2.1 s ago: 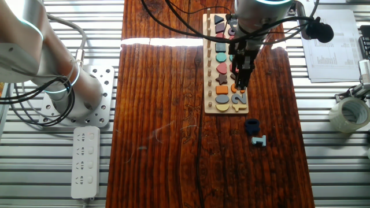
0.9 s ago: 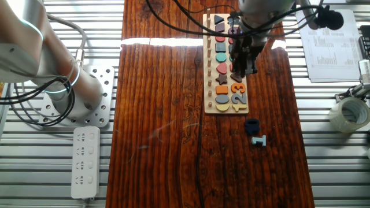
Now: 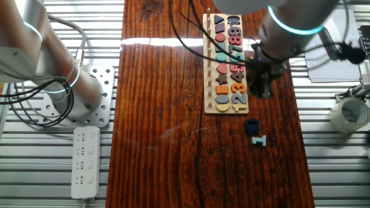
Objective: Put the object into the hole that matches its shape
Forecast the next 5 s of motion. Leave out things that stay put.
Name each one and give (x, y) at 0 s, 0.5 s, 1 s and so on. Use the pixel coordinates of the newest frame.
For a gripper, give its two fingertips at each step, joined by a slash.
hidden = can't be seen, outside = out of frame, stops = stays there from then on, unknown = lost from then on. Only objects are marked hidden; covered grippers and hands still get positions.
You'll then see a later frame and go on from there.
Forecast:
gripper: (251, 94)/(251, 94) (258, 101)/(258, 101) (259, 101)/(259, 101) (259, 101)/(259, 101) (258, 110)/(260, 115) (259, 114)/(262, 126) (258, 117)/(261, 128) (256, 116)/(260, 131) (255, 116)/(260, 133) stops

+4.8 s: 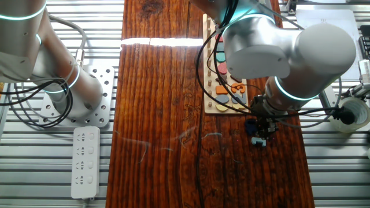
dark blue number 10 piece: (251, 126) (251, 126) (251, 125) (250, 125) (253, 120) (255, 117) (255, 115) (256, 113) (256, 103) stops
gripper: (253, 117)/(258, 134) (252, 118)/(257, 134) (252, 120)/(255, 131) (252, 120)/(256, 131) (255, 117)/(258, 128) (257, 108)/(261, 119) (258, 108)/(260, 119) (258, 107)/(261, 118) (258, 96)/(260, 107) stops

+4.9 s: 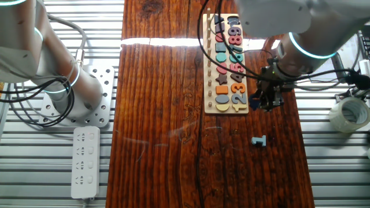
dark blue number 10 piece: (256, 101) (256, 101) (256, 100) (258, 92) (262, 75) (259, 57) (252, 41) (249, 34) (248, 33) (245, 26) (240, 16)
gripper: (258, 96)/(260, 107) (259, 96)/(259, 107) (259, 95)/(259, 106) (260, 92)/(260, 103) (265, 70)/(265, 81) (265, 47)/(265, 56) (257, 34)/(258, 43) (253, 32)/(254, 41) (252, 32)/(254, 41) (246, 23)/(247, 32) (244, 14)/(245, 22)

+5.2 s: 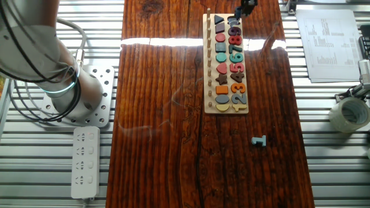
dark blue number 10 piece: (239, 13) (237, 16) (235, 19) stops
gripper: (243, 12)/(243, 20) (239, 15)/(239, 23) (239, 17)/(239, 24) (238, 17)/(237, 25) (237, 18)/(237, 26) (236, 19)/(236, 26) (236, 19)/(236, 26) (236, 19)/(236, 26) (236, 19)/(236, 26) (237, 17)/(237, 25) (237, 14)/(237, 26)

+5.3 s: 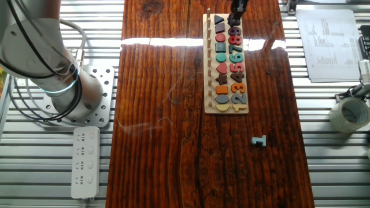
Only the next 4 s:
gripper: (233, 15)/(233, 26) (230, 20)/(230, 21) (229, 21)/(229, 21) (231, 21)/(231, 21) (238, 23)/(238, 23) (243, 32)/(243, 32) (242, 43)/(242, 43) (241, 46)/(241, 46) (241, 47)/(241, 47)

